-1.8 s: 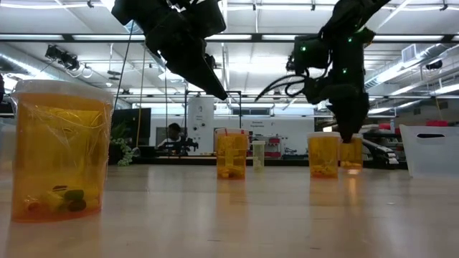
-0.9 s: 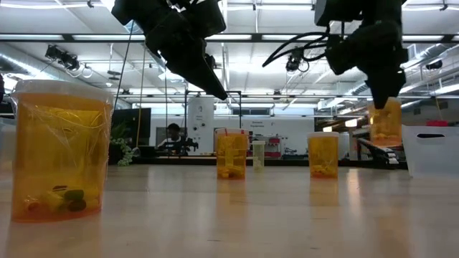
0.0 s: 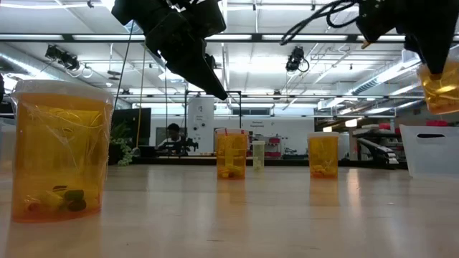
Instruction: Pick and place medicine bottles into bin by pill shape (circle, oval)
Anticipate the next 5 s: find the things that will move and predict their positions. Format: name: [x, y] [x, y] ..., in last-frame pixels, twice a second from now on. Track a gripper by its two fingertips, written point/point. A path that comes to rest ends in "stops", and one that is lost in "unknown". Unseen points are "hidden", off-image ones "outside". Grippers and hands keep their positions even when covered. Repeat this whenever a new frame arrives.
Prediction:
amber pill bottle with white cap: [443, 86] [458, 113] [449, 128] [439, 143] [437, 147] [436, 150] stops
robot's left gripper: [225, 98]/[221, 95] [225, 98]/[221, 95] [225, 98]/[221, 95] [225, 98]/[222, 94] [225, 97]/[222, 94] [225, 97]/[222, 94] [225, 97]/[222, 94] [227, 93]/[223, 90] [231, 82]/[225, 78] [208, 68]/[201, 62] [188, 57]/[180, 51]
robot's right gripper: [441, 74]/[441, 80] outside outside [431, 131]/[442, 132] [432, 137]/[443, 137] [430, 125]/[440, 126] [375, 86]/[386, 94] [352, 100]/[358, 107] [324, 102]/[330, 110] [299, 106]/[301, 111] [298, 114]/[300, 118]

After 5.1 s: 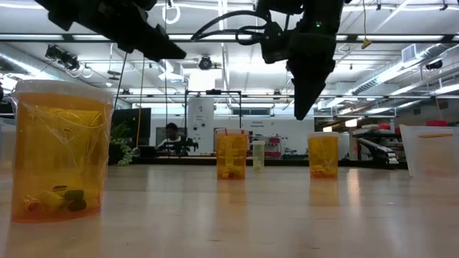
amber pill bottle with white cap: [323, 155] [323, 155] [326, 155] [329, 155] [347, 142] [383, 111] [421, 86] [446, 77] hidden hidden hidden
robot's left gripper: [184, 56]/[176, 50] [167, 61]/[158, 54] [166, 57]/[157, 50] [168, 49]/[160, 41] [168, 50]/[160, 42] [169, 52]/[162, 44] [169, 53]/[162, 45] [169, 54]/[161, 47] stops
robot's right gripper: [298, 117]/[300, 121] [304, 131]/[306, 131] [325, 151]/[325, 150] [325, 153]/[325, 153] [345, 147]/[343, 149] [390, 114]/[386, 121] [417, 78]/[418, 87] outside outside outside outside

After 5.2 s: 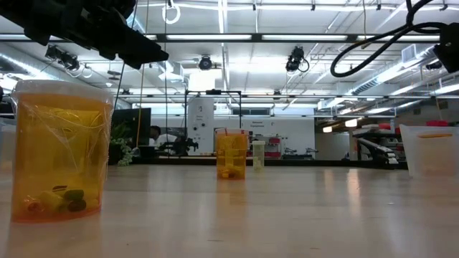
robot's left gripper: [167, 57]/[160, 50] [167, 57]/[160, 50] [166, 61]/[158, 55] [166, 62]/[158, 55] [166, 62]/[158, 55] [166, 61]/[159, 54] [166, 62]/[158, 55] [166, 62]/[158, 55] [166, 61]/[158, 55] [163, 71]/[156, 66] [158, 77]/[152, 73]
robot's right gripper: outside outside outside outside outside outside outside [441, 122]/outside [379, 114]/[390, 118] [308, 111]/[317, 115] [243, 102]/[252, 107]

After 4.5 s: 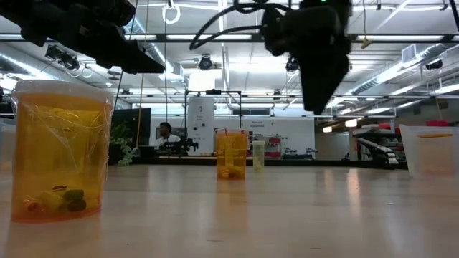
taped amber pill bottle: [232, 154] [232, 154] [232, 154] [232, 154] [232, 154] [238, 150] [253, 105] [269, 98] [286, 90] [315, 85] [347, 80]
robot's left gripper: [163, 71]/[156, 66] [158, 77]/[152, 73] [158, 78]/[153, 73] [158, 78]/[153, 73] [157, 79]/[152, 74] [162, 70]/[157, 65] [166, 59]/[162, 53] stops
robot's right gripper: [308, 111]/[317, 115] [243, 102]/[252, 107] [199, 116]/[203, 117] [214, 130]/[216, 132] [224, 150]/[227, 149] [230, 147]/[233, 146] [246, 100]/[249, 103] [270, 88]/[271, 92] [282, 85]/[280, 89] [292, 95]/[288, 96] [341, 76]/[337, 81]

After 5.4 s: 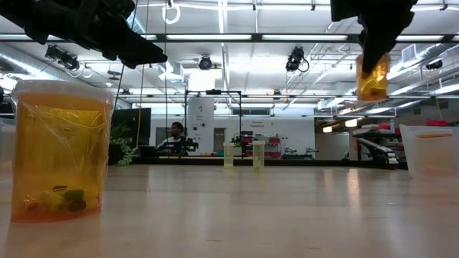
taped amber pill bottle: [372, 76] [420, 86] [458, 93] hidden hidden hidden hidden hidden hidden hidden hidden
robot's right gripper: [366, 73]/[365, 80] [411, 76]/[414, 83] outside outside outside outside outside outside [387, 78]/[400, 89] [333, 60]/[336, 72] [295, 35]/[290, 47]

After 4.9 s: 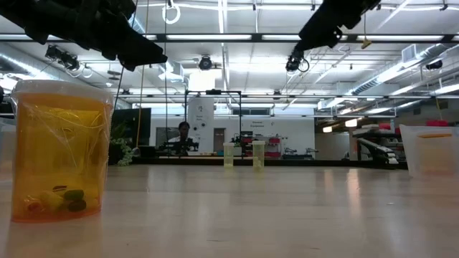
robot's left gripper: [166, 59]/[162, 52] [164, 61]/[161, 48] [152, 62]/[144, 49] [150, 73]/[142, 61] [130, 85]/[118, 75] [112, 69]/[93, 54] [50, 105]/outside [63, 118]/outside [81, 104]/outside [115, 85]/[23, 55] [125, 92]/[1, 46]
robot's right gripper: [299, 37]/[295, 51] [292, 48]/[285, 57] [295, 71]/[291, 77] [310, 89]/[305, 93] [309, 91]/[305, 94] stops

